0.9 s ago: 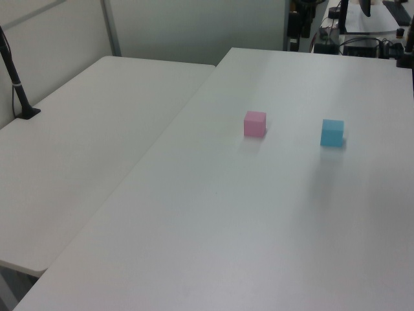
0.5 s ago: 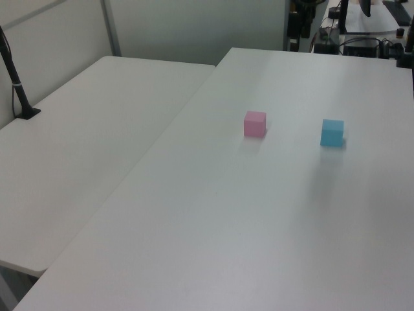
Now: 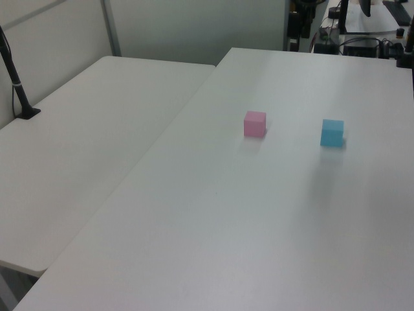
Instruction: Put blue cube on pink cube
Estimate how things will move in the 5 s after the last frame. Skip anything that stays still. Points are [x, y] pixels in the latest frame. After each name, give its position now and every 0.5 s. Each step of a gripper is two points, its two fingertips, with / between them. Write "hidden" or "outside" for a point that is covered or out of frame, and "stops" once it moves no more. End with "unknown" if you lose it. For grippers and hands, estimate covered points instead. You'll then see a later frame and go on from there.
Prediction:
blue cube: [332, 133] [332, 133] [332, 133] [332, 133] [332, 133] [332, 133] [332, 133] [332, 133] [332, 129] [334, 117] [337, 76]
gripper: [305, 39]/[294, 52] [316, 38]/[307, 51] [347, 36]/[344, 49] [356, 30]/[355, 42] [352, 62]/[352, 75] [344, 101]/[344, 116] [336, 116]/[336, 132] [334, 124]/[334, 139] [333, 130]/[333, 140] [335, 119]/[335, 129] [337, 74]/[337, 84]

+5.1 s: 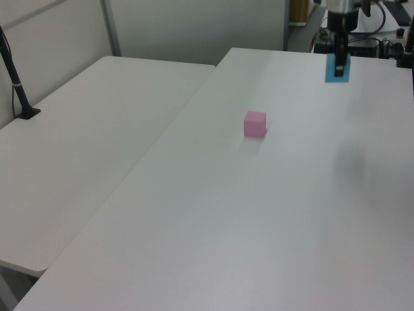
blue cube: [338, 68] [332, 59] [286, 68] [260, 77] [252, 100] [254, 104] [253, 105] stops
gripper: [338, 65]/[339, 74] [332, 58]/[332, 67] [289, 67]/[287, 76] [262, 76]/[259, 85] [255, 98]/[252, 107] [258, 102]/[254, 111] [256, 103]/[253, 112] [256, 104]/[253, 113] [258, 103]/[253, 115] [258, 96]/[252, 111] [276, 54]/[271, 68]

